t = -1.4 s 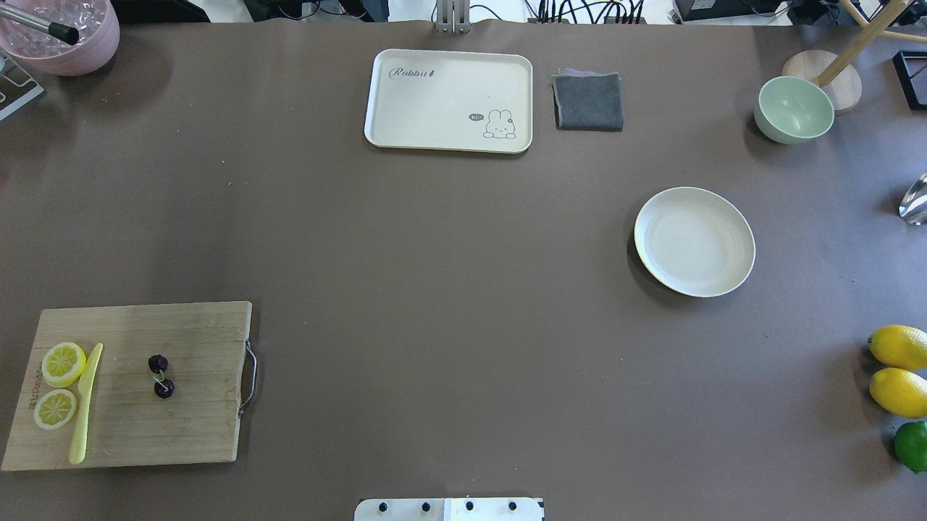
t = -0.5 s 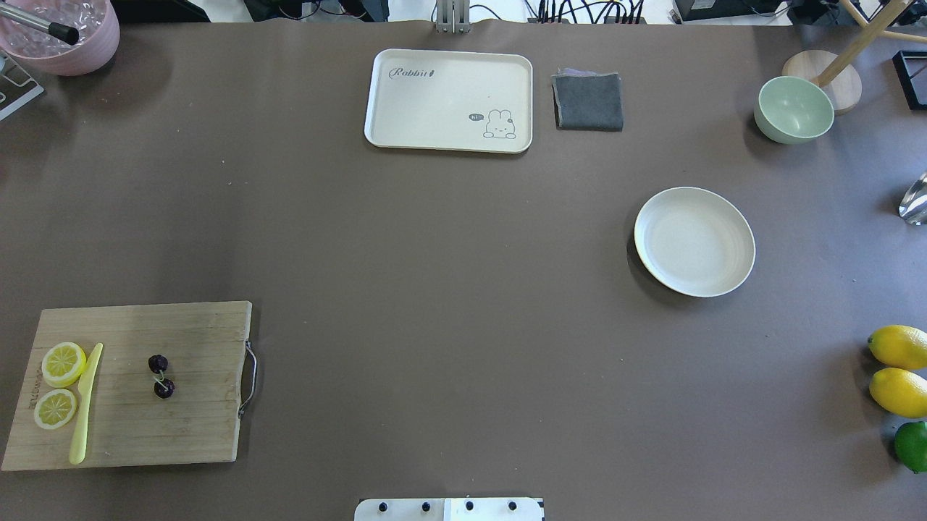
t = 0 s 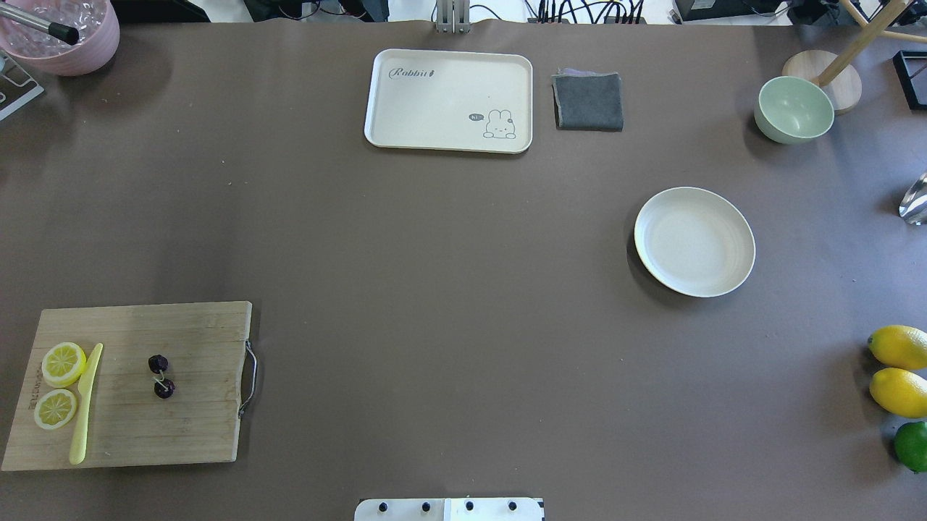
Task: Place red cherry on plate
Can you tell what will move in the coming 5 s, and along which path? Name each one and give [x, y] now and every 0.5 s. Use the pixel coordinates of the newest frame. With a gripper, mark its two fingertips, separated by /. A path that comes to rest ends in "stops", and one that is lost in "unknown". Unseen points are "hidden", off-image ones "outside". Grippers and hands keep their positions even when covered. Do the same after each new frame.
robot's right gripper: outside outside outside outside outside outside outside [837, 201]/[882, 193] [739, 222]/[771, 217] [737, 234]/[747, 233] [730, 218]/[744, 216]

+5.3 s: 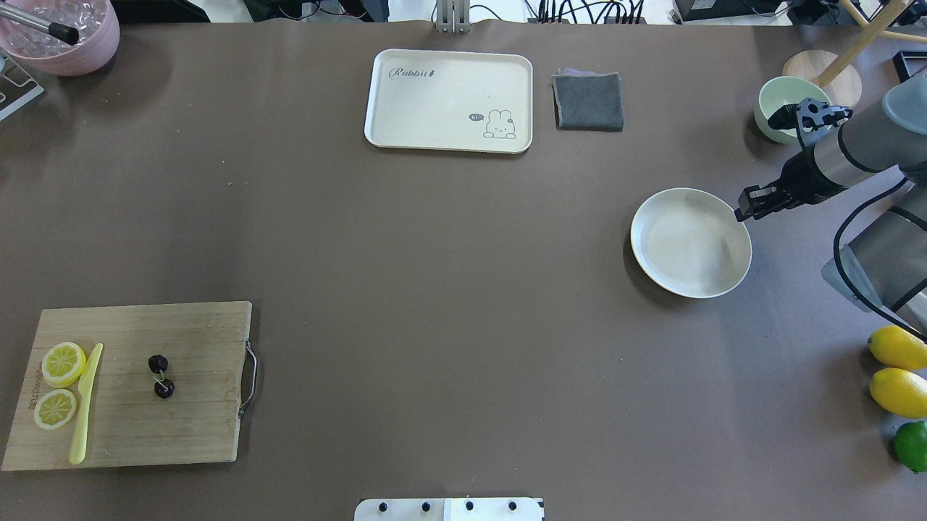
round cream plate: [691, 243] [690, 243] [689, 242] [681, 240] [628, 237] [547, 257] [484, 284] [462, 300] stops
robot's left gripper: outside outside outside outside outside [60, 286]/[114, 278] [111, 332]/[162, 321] [119, 347]/[165, 339] [128, 356]/[169, 349] [137, 364]/[173, 359] [146, 365]/[168, 362]
robot's right gripper: [737, 216]/[753, 214] [738, 227]/[755, 224] [735, 231]/[750, 229] [734, 232]/[737, 231] [684, 228]/[686, 228] [597, 257]/[599, 257] [539, 289]/[541, 289] [521, 302]/[523, 302] [513, 300]/[530, 302] [507, 286]/[553, 293] [511, 284]/[560, 292]

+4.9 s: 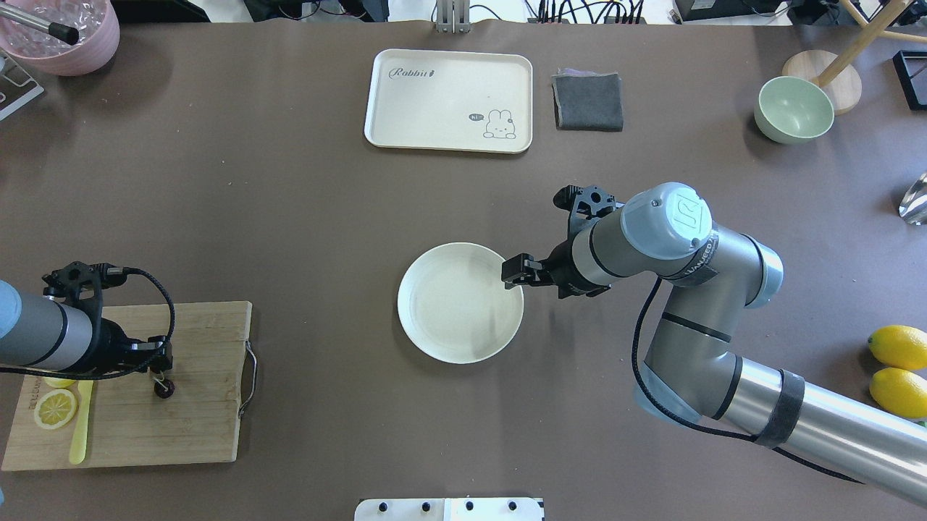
pair of dark red cherries: [161, 376] [192, 362] [235, 343] [376, 298] [440, 294] [446, 301] stops
robot's left gripper: [144, 365]/[170, 361] [156, 361]/[165, 360] [226, 330]/[236, 329] [368, 286]/[378, 284] [435, 283]/[444, 280] [415, 283]/[450, 272] [241, 241]/[295, 247] outside/[26, 192] outside outside outside
robot's right gripper: [510, 284]/[558, 292] [515, 280]/[563, 289] [537, 254]/[585, 265] [602, 225]/[651, 236] [685, 227]/[733, 231] [714, 223]/[761, 227] [770, 203]/[818, 202] [849, 187]/[898, 180] [883, 182]/outside [901, 176]/outside [925, 170]/outside

